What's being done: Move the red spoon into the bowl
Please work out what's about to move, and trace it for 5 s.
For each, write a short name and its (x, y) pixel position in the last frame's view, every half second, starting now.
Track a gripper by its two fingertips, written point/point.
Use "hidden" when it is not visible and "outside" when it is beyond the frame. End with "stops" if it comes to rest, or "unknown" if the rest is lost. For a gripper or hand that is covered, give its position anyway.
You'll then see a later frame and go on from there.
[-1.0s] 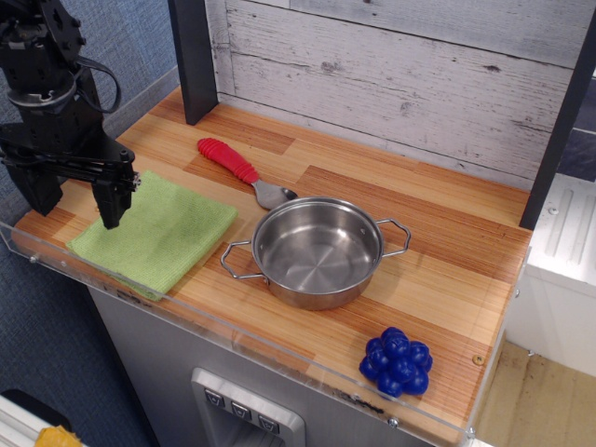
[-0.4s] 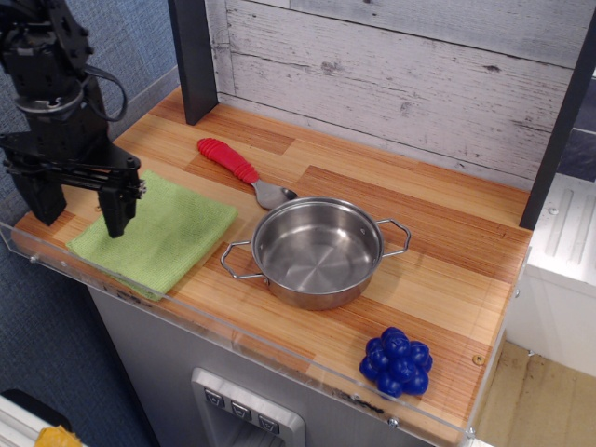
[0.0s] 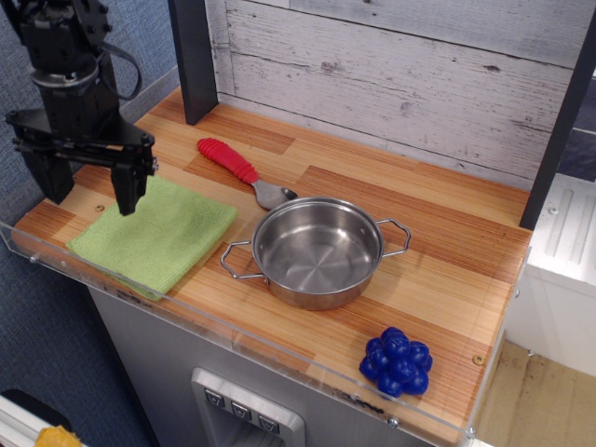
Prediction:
red-handled metal spoon: (247, 174) (247, 174) (247, 174) (247, 174) (247, 174) (251, 173) (256, 171) (258, 161) (259, 133) (264, 152) (278, 185)
black robot gripper: (58, 202)/(127, 214) (128, 171)/(197, 163) (179, 161)/(239, 146) (206, 170)/(256, 150) (224, 181)/(271, 157) (230, 180)/(265, 161) (235, 179)/(260, 165) (237, 168)/(262, 155) (235, 140)/(262, 126) (237, 156)/(268, 144) (251, 185)/(284, 175)

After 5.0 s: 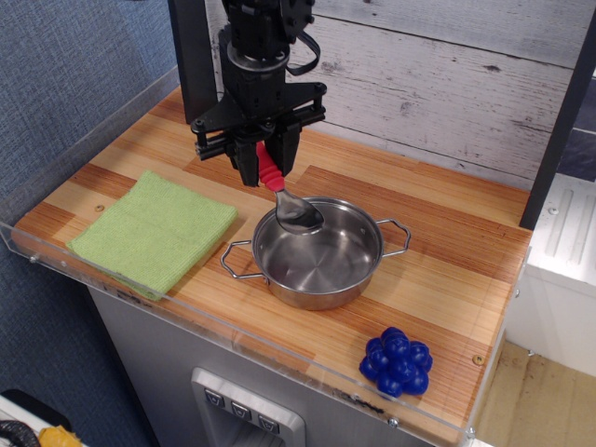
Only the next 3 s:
red-handled metal spoon: (278, 185) (291, 202) (304, 209) (313, 222) (316, 231) stops
black robot gripper: (251, 185)/(284, 175) (263, 200)/(296, 191) (277, 205)/(311, 196) (284, 216)/(319, 206) (284, 223)/(322, 211) (277, 221)/(333, 207) (260, 200)/(332, 192)

